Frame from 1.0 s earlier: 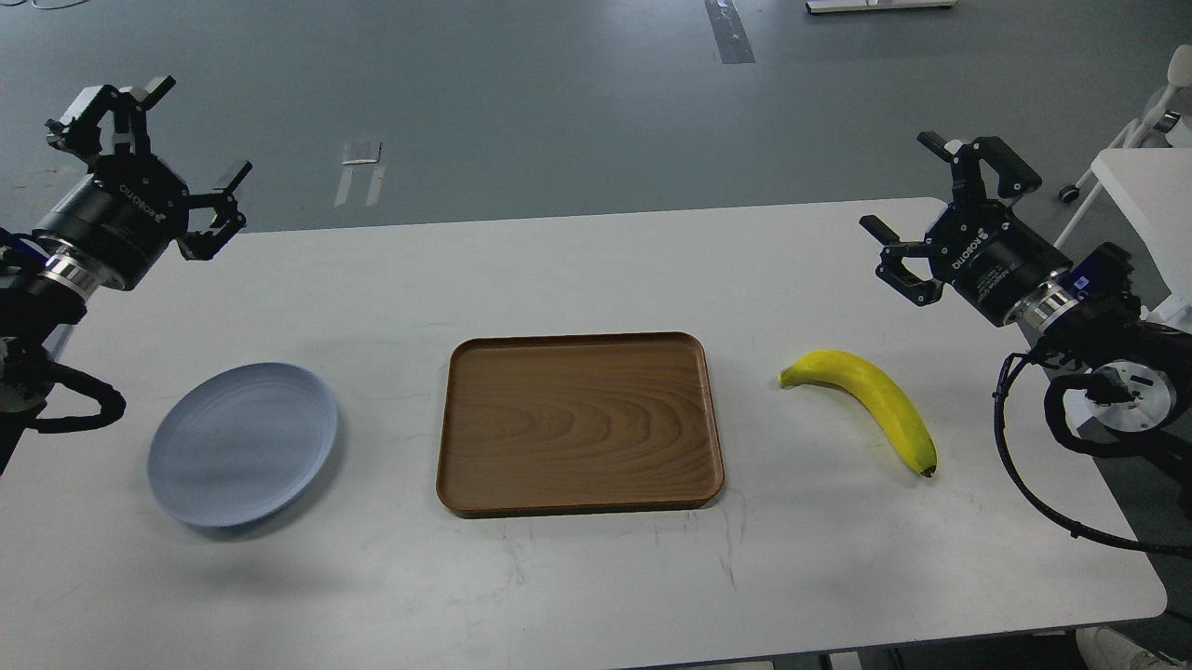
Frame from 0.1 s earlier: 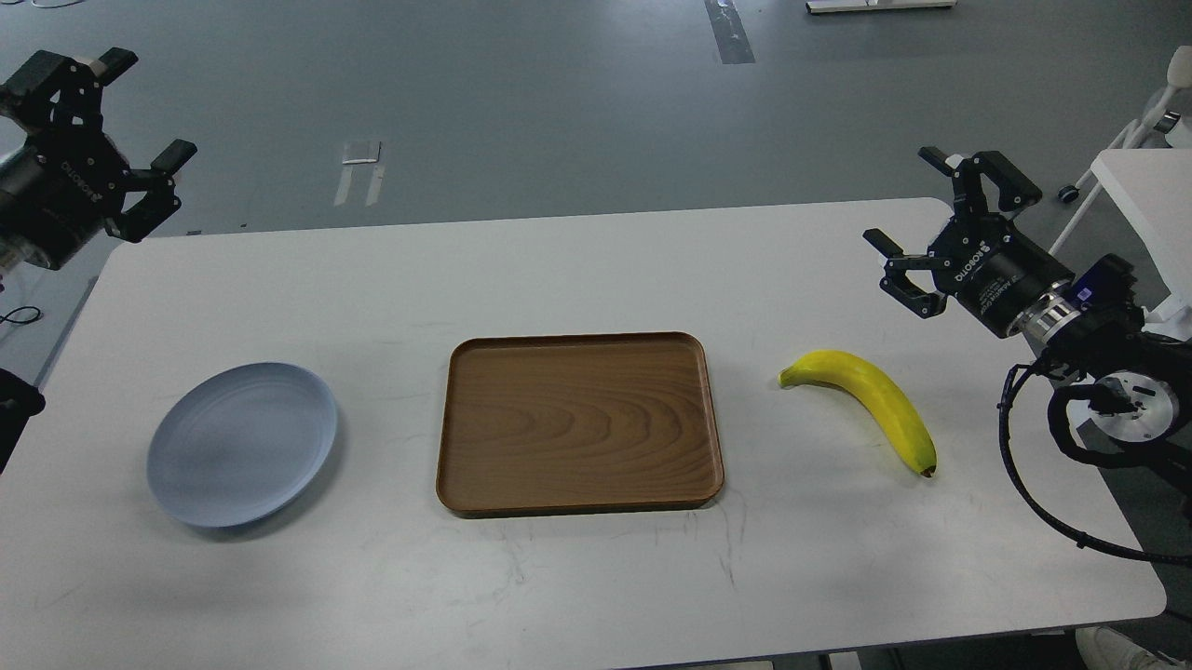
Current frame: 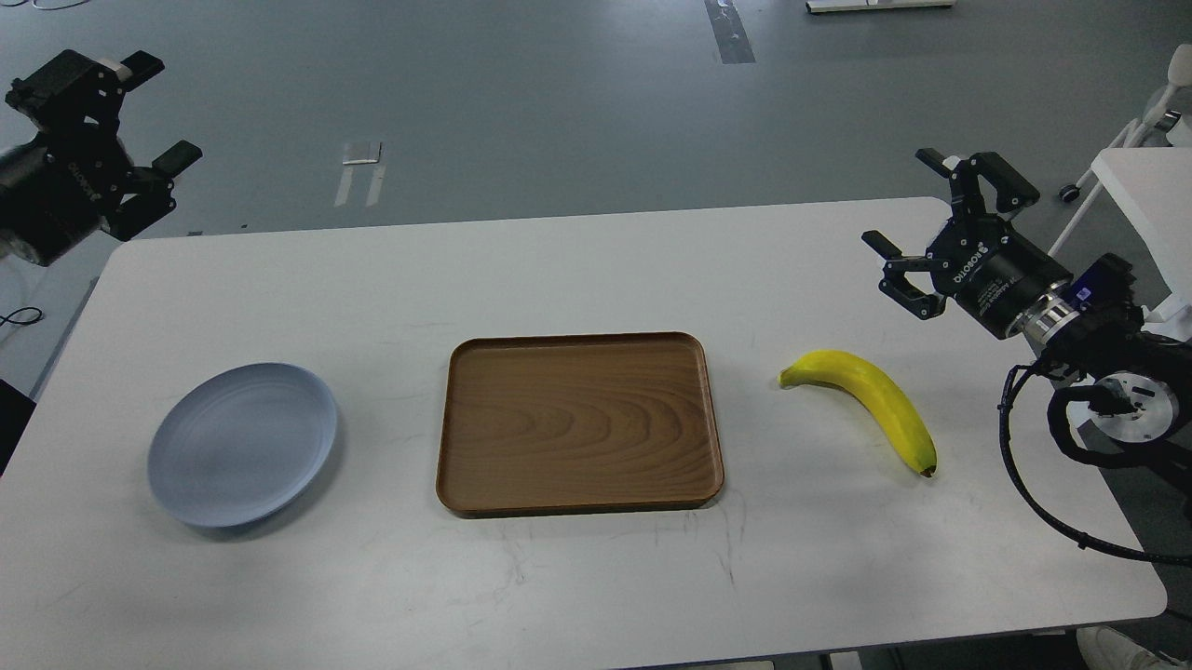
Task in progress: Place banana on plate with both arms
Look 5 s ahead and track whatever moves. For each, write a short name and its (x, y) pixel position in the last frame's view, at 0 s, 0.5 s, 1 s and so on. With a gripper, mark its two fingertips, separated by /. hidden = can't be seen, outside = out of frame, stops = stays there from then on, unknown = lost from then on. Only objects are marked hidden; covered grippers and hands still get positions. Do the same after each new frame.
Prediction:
light blue plate: (244, 445) (244, 445) (244, 445) (244, 445) (291, 415) (370, 364) (503, 331) (541, 364) (574, 397) (589, 411) (589, 411)
robot's left gripper: (155, 55)/(189, 136) (265, 279)/(212, 282) (191, 400)/(123, 389) (182, 434)/(136, 431) (169, 436)/(169, 436) (208, 368)/(208, 368) (454, 278)/(454, 278) (554, 330)/(554, 330) (552, 361)/(525, 345) (556, 293)/(502, 287) (265, 133)/(276, 203)
robot's right gripper: (928, 151)/(875, 226) (917, 157)/(868, 232) (915, 157)/(866, 232) (915, 157)/(866, 233) (916, 157)/(866, 233) (919, 154)/(869, 230) (963, 152)/(912, 227) (1020, 161)/(968, 234) (1017, 168)/(966, 241) (1015, 176)/(965, 248) (981, 210)/(941, 281)

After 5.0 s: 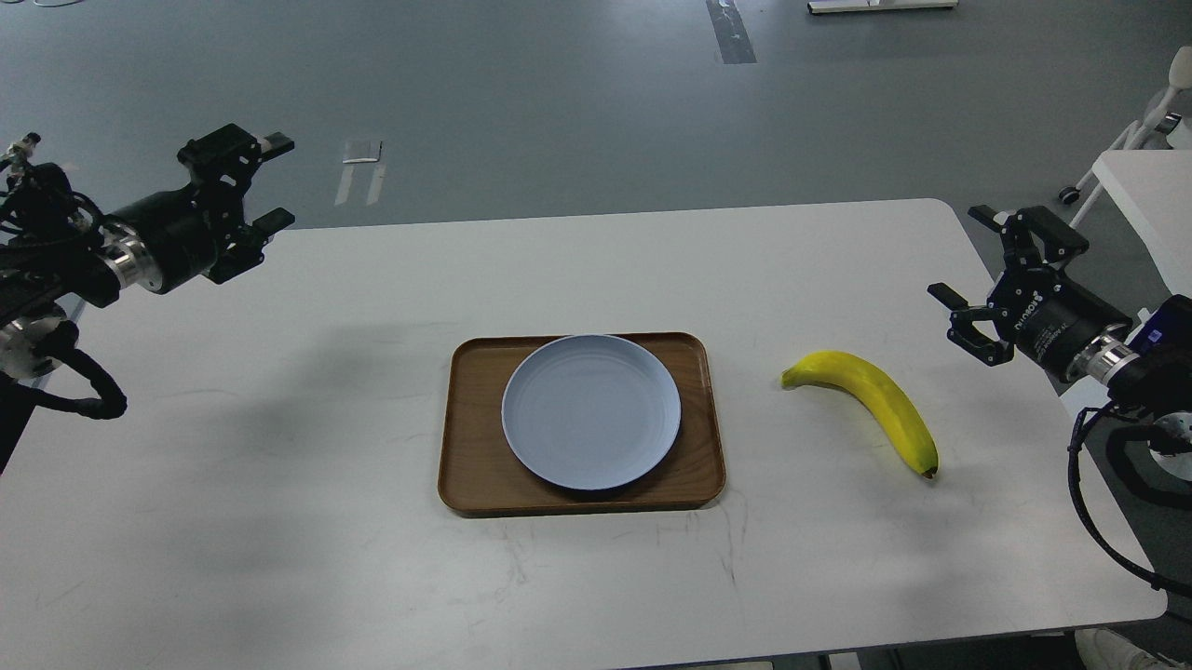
yellow banana: (870, 398) (870, 398) (870, 398) (870, 398) (875, 393) (816, 285) (648, 332) (594, 383) (583, 407) stops
robot's left gripper: (276, 134)/(284, 204) (106, 154)/(165, 224) (109, 158)/(170, 226) (108, 164)/(167, 233) (113, 165)/(171, 233) (116, 154)/(175, 224) (115, 148)/(176, 218) (116, 148)/(178, 218) (116, 147)/(177, 217) (117, 147)/(179, 216) (153, 162)/(209, 230)
robot's right gripper: (984, 207)/(942, 279) (902, 270)/(922, 322) (874, 350)/(931, 342) (847, 394)/(896, 373) (881, 399)/(881, 399) (819, 281)/(819, 281) (652, 335)/(653, 335) (602, 395)/(611, 387) (583, 411)/(627, 373) (650, 211)/(699, 223) (825, 171)/(804, 238)

